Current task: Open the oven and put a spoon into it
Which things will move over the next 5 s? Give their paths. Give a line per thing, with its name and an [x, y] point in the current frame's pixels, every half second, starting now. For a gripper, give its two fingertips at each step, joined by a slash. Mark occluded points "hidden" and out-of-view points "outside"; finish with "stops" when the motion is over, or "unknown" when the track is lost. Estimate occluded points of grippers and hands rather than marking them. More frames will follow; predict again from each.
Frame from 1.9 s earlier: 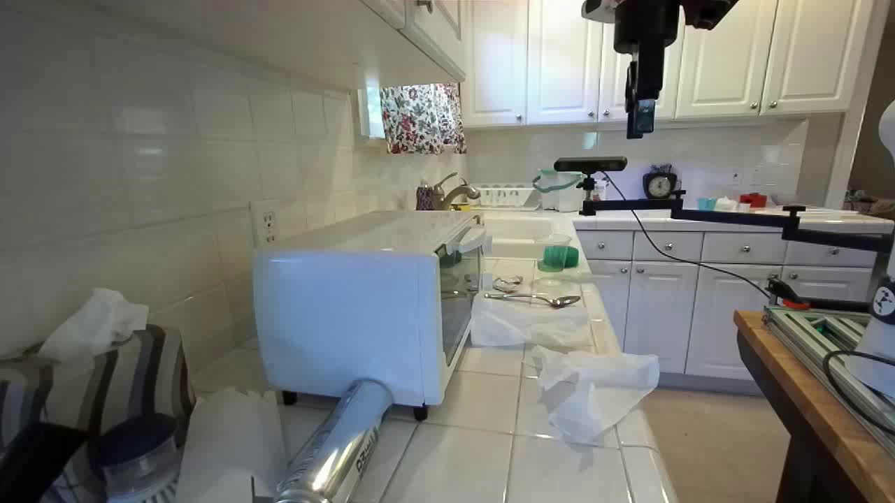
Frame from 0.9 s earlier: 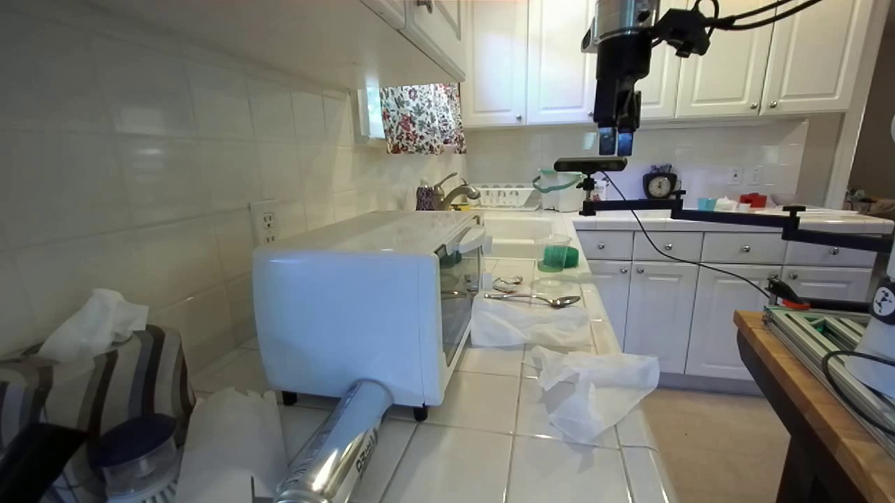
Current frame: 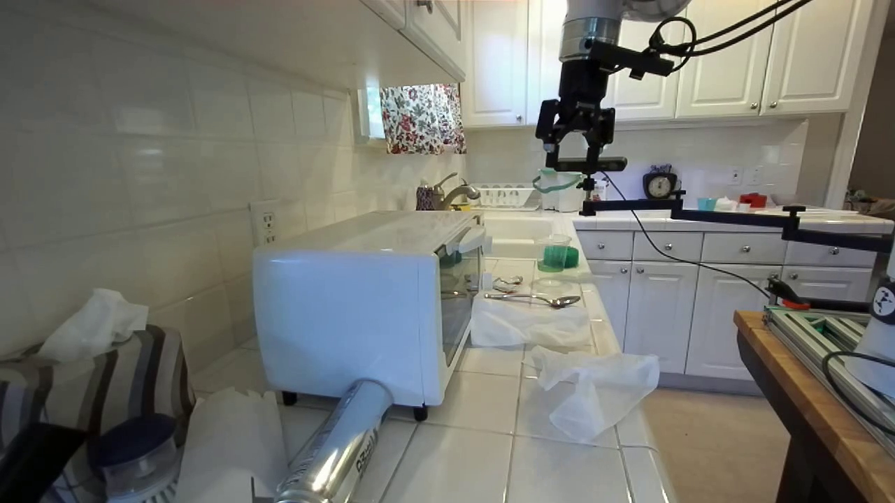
glass toaster oven door: [463, 285] [463, 285] [463, 285] [463, 285] [463, 285] [463, 285] [463, 285] [463, 285] [467, 286] [476, 289] [485, 294]
gripper: [589, 168]/[553, 168] [562, 188]/[520, 187] [546, 193]/[497, 193] [546, 194]/[498, 194] [542, 207]/[493, 207] [541, 215]/[488, 215] [531, 222]/[478, 220] [527, 228]/[475, 225] [520, 234]/[480, 232] [512, 241]/[500, 241] [527, 252]/[524, 253]

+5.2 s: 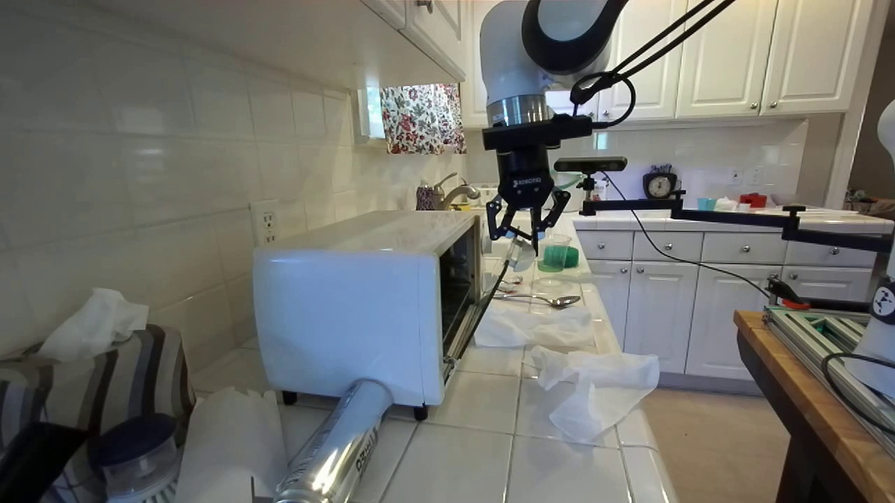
glass toaster oven door: [488, 296] [498, 304] [508, 312] [512, 317] [517, 322] stops
gripper: [534, 256]/[533, 256] [553, 266]/[553, 266] [570, 273]/[570, 273] [582, 271]/[582, 271] [603, 272]/[603, 272] [622, 271]/[622, 271] [609, 266]/[608, 266] [599, 263]/[598, 263] [554, 246]/[553, 246] [544, 267]/[543, 267] [550, 272]/[549, 272]

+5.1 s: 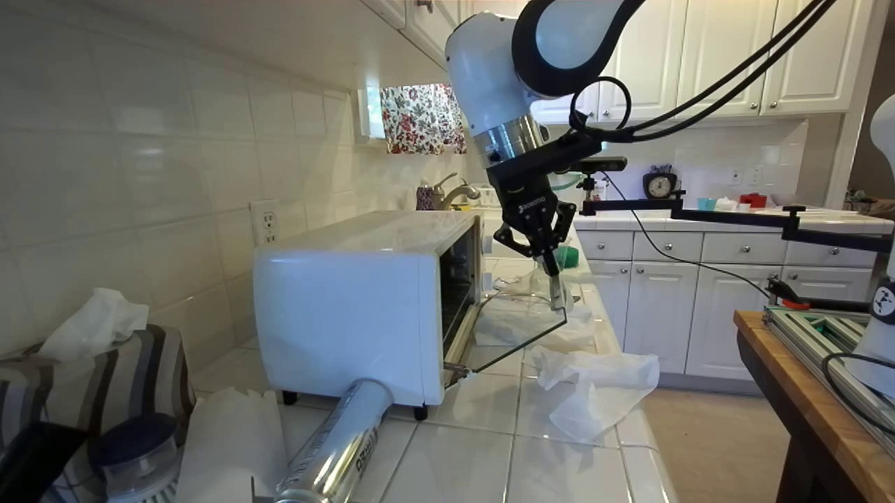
glass toaster oven door: [519, 324] [527, 338] [531, 347] stops
gripper: [551, 273]/[551, 273] [575, 282]/[575, 282] [577, 282]/[577, 283] [586, 240]/[572, 249] [643, 185]/[602, 208] [652, 189]/[609, 208] [631, 184]/[593, 204] [602, 189]/[576, 207] [598, 187]/[575, 199] [566, 177]/[546, 182] [554, 210]/[533, 208]

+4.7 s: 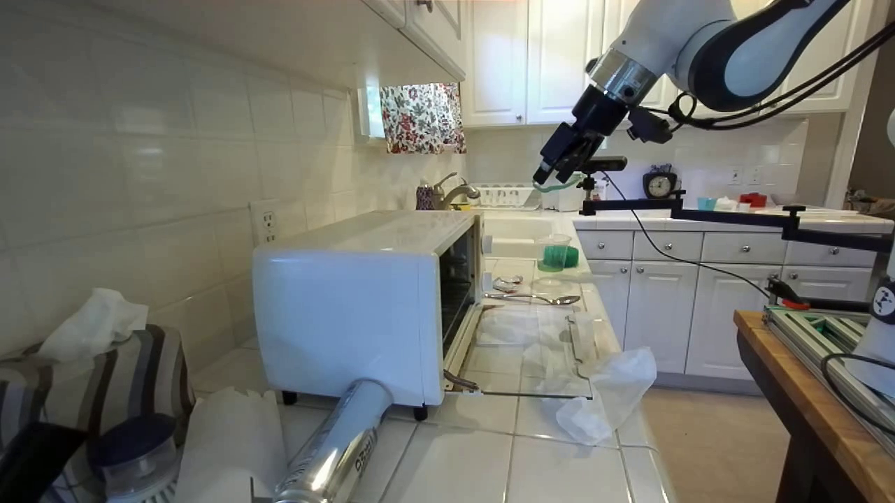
gripper: [558, 180]/[538, 182] [556, 219]/[534, 217] [593, 225]/[575, 226] [610, 222]/[596, 229] [605, 218]/[591, 229] [581, 206]/[566, 213] [580, 220]/[564, 224] [576, 231]/[561, 235] [564, 237]/[551, 241] [547, 251]/[536, 258] [547, 268]/[537, 277]

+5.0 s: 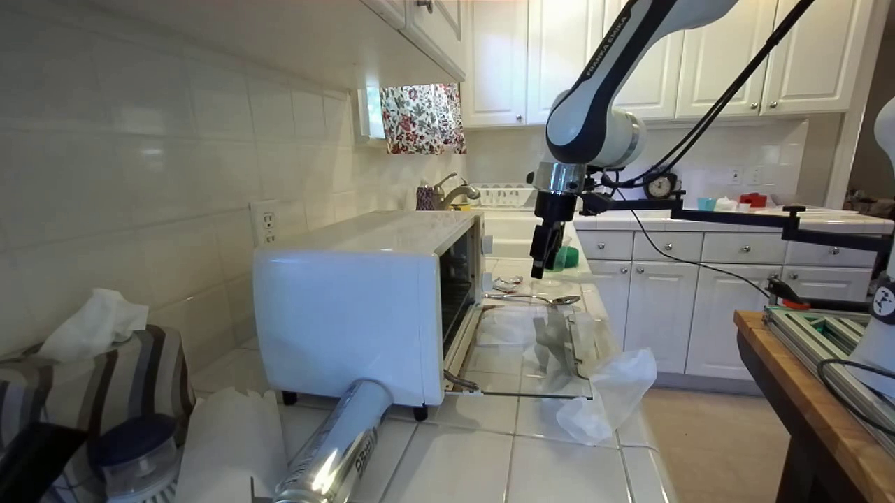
gripper: [547, 268]/[537, 277] [549, 274]/[543, 286] [551, 274]/[546, 287] [549, 276]/[544, 290] [545, 278]/[540, 291] [549, 282]/[542, 296] [549, 282]/[542, 296] [549, 286]/[541, 300] [549, 296]/[542, 307] [546, 298]/[544, 302] [541, 301]/[540, 303]

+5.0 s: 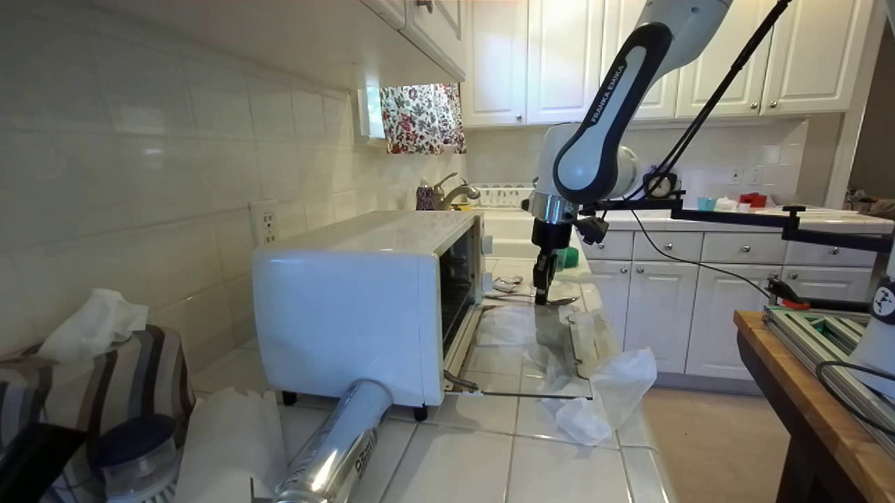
large metal spoon: [536, 300] [538, 294] [551, 287] [561, 282] [568, 277] [561, 268] [542, 261] [524, 266] [508, 272] [493, 275] [479, 276]
gripper: [541, 301]/[540, 303] [542, 298]/[542, 300] [557, 290]/[557, 291] [570, 285]/[570, 287] [576, 277]/[577, 279] [568, 267]/[569, 269] [550, 260]/[551, 262] [532, 267]/[532, 269] [516, 270]/[516, 272] [500, 270]/[500, 272] [485, 279]/[485, 281]

